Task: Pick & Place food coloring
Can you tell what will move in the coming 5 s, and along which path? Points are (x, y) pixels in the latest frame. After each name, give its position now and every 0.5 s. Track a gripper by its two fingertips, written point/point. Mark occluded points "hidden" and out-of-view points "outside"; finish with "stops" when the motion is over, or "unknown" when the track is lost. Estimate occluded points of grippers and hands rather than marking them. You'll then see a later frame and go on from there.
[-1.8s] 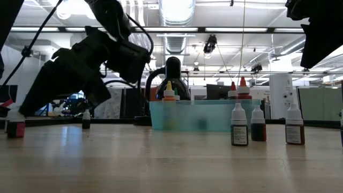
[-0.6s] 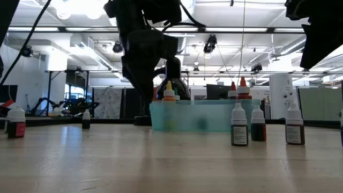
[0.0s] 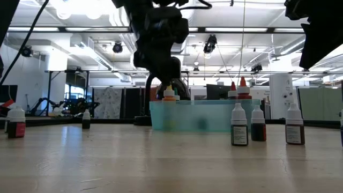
robot's left gripper: (167, 85)/(169, 82) (173, 78)/(176, 75) (174, 77)/(177, 74) (183, 71)/(186, 68) (189, 41)/(192, 36) (194, 16)/(197, 9) (193, 1)/outside outside outside stops
robot's right gripper: (303, 67)/(305, 68) (302, 67)/(305, 68) (302, 67)/(304, 68) (300, 66)/(303, 68) (295, 64)/(300, 66) (284, 54)/(289, 58) (283, 53)/(287, 56) (279, 52)/(284, 56) (275, 47)/(280, 52) (272, 48)/(277, 53) (269, 48)/(273, 52)

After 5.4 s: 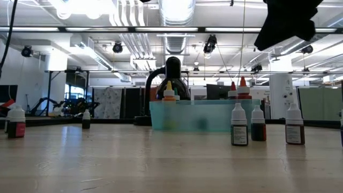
robot's right gripper: (256, 48)/(259, 50) (247, 41)/(248, 42) (253, 52)/(253, 53) (281, 53)/(280, 55) (303, 49)/(303, 53) outside/(339, 54) outside outside/(340, 110) outside/(341, 119) outside/(334, 121) outside/(339, 125)

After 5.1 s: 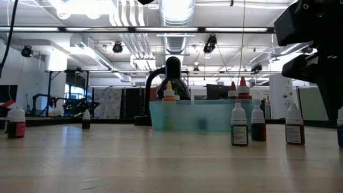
blue food coloring bottle: (342, 126) (340, 105) (276, 51) (238, 62) (211, 89) (197, 103) hidden hidden hidden hidden hidden
robot's left gripper: outside outside outside outside outside outside outside (134, 3)/outside outside stops
robot's right gripper: outside/(339, 125) outside (271, 34)/(273, 36) (226, 52)/(228, 53) (209, 85)/(211, 86) (193, 104)/(194, 104) (189, 113)/(190, 114) (188, 113)/(191, 114) (190, 89)/(192, 91) (236, 53)/(234, 57) (317, 67)/(305, 74)

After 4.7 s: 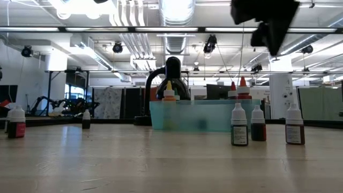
dark red bottle with white label: (294, 125) (294, 125) (294, 125) (296, 125) (301, 126) (296, 121) (257, 94) (218, 68) hidden hidden hidden
robot's left gripper: outside outside outside outside outside (134, 2)/outside (134, 3)/outside (134, 3)/outside (135, 2)/outside (132, 5)/(134, 0) (133, 5)/(134, 0)
robot's right gripper: (275, 48)/(272, 54) (337, 83)/(318, 88) (307, 106)/(289, 107) (296, 114)/(279, 115) (309, 116)/(292, 117) (303, 118)/(292, 118) (285, 116)/(281, 116) (219, 60)/(219, 60) (198, 86)/(199, 86) (193, 110)/(194, 110) (191, 116)/(191, 116)

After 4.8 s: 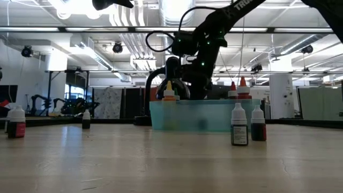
dark bottle with red label: (258, 124) (258, 124) (258, 124) (258, 124) (258, 124) (258, 124) (259, 124) (260, 124) (261, 124) (262, 124) (219, 64)
robot's left gripper: (132, 5)/(134, 0) (133, 5)/(134, 0) (132, 5)/(134, 0) (133, 4)/outside (133, 4)/outside (132, 10)/(133, 6) (132, 17)/(134, 13) stops
robot's right gripper: (191, 111)/(192, 111) (189, 114)/(190, 114) (193, 115)/(196, 115) (202, 70)/(202, 74) (268, 75)/(252, 80) (261, 106)/(246, 107) (268, 111)/(253, 111) (267, 116)/(253, 115) (265, 116)/(255, 116) (263, 116)/(258, 116) (220, 60)/(220, 61)

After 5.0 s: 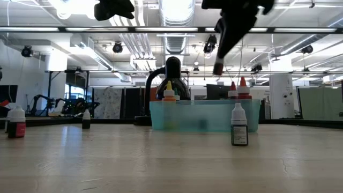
dark bottle with red label: (219, 64) (210, 92) hidden hidden hidden hidden hidden hidden hidden hidden hidden
robot's right gripper: (220, 60)/(220, 61) (208, 84)/(209, 84) (205, 104)/(206, 104) (201, 113)/(201, 112) (198, 115)/(199, 115) (202, 114)/(206, 114) (196, 83)/(199, 85) (208, 53)/(204, 58) (270, 61)/(246, 67) (261, 77)/(232, 80) (244, 96)/(220, 97)

